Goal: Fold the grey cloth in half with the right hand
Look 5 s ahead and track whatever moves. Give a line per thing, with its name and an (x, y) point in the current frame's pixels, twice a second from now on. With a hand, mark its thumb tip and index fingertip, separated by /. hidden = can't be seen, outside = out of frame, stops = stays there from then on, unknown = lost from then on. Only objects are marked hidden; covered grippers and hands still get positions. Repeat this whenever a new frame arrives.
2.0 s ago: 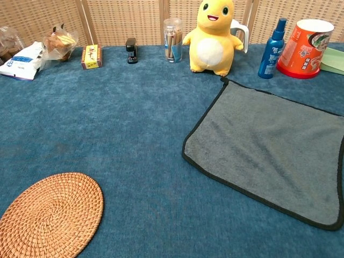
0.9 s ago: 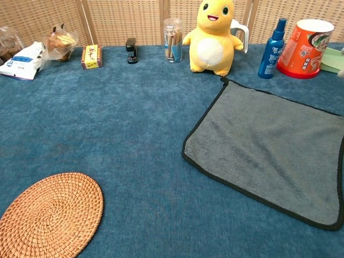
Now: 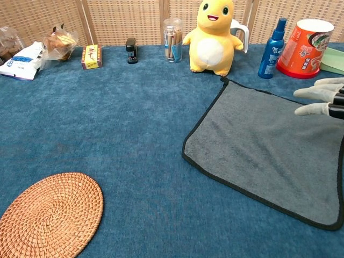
grey cloth with blue underside: (273, 149) (273, 149) (273, 149) (273, 149) (272, 149) (272, 149) (272, 149) (271, 149) (271, 148) (268, 146) (264, 145)
silver five-fingered robot hand: (343, 152)/(295, 112) (343, 160)/(292, 120) (343, 164)/(289, 123) (341, 164)/(284, 123) (338, 163)/(284, 126) (335, 162)/(298, 139) (332, 162)/(313, 149) (329, 161)/(322, 151) (326, 156)/(321, 150) (319, 149)/(313, 148) (305, 141)/(300, 141)

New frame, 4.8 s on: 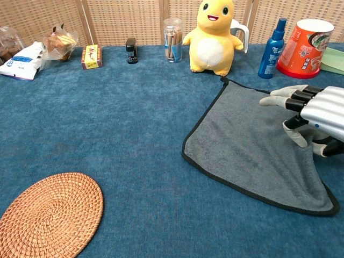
grey cloth with blue underside: (266, 146) (260, 144) (252, 142) (245, 139) (238, 133) stops
silver five-fingered robot hand: (311, 146)/(305, 146) (295, 136)/(290, 135) (274, 133)/(269, 132) (259, 131)/(253, 128) (252, 122)/(247, 119) (245, 121)/(240, 118) (241, 122)/(237, 119) (235, 123)/(222, 102) (231, 126)/(199, 69) (232, 142)/(192, 81) (214, 145)/(175, 88)

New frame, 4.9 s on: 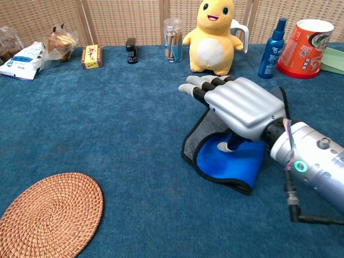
silver five-fingered robot hand: (218, 146)/(178, 88) (201, 144)/(159, 88) (196, 142)/(156, 85) (196, 134)/(160, 75) (196, 128)/(166, 67) (193, 129)/(163, 68) (192, 130)/(160, 69) (199, 131)/(167, 70) (228, 123)/(190, 65) (258, 117)/(217, 62) (274, 119)/(231, 68)

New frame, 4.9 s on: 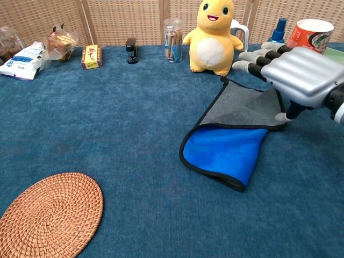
silver five-fingered robot hand: (275, 117)/(232, 66) (268, 125)/(226, 75) (266, 127)/(225, 78) (259, 124)/(221, 72) (247, 119)/(210, 67) (251, 126)/(207, 76) (262, 128)/(216, 81) (267, 124)/(226, 84) (267, 122)/(239, 96) (264, 122)/(248, 107) (262, 112)/(239, 96)

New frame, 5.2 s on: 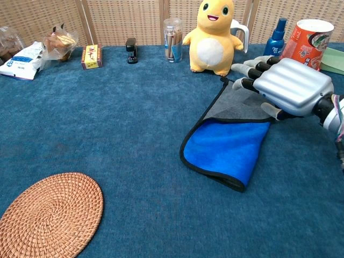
silver five-fingered robot hand: (261, 105)/(234, 89) (279, 116)/(235, 74) (279, 118)/(235, 77) (278, 121)/(234, 80) (274, 120)/(237, 85) (269, 120)/(248, 102) (262, 116)/(247, 104) (256, 112)/(240, 99) (255, 107)/(233, 87) (261, 104)/(228, 74) (277, 112)/(232, 74)

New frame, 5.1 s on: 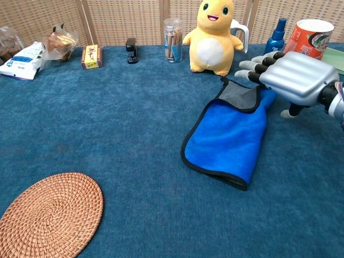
silver five-fingered robot hand: (281, 114)/(234, 75) (268, 105)/(223, 62) (254, 107)/(209, 63) (254, 110)/(212, 67) (252, 107)/(214, 62) (247, 101)/(211, 55) (242, 95)/(208, 49) (236, 86)/(204, 39) (232, 76)/(202, 26) (233, 74)/(204, 20) (235, 78)/(205, 24)

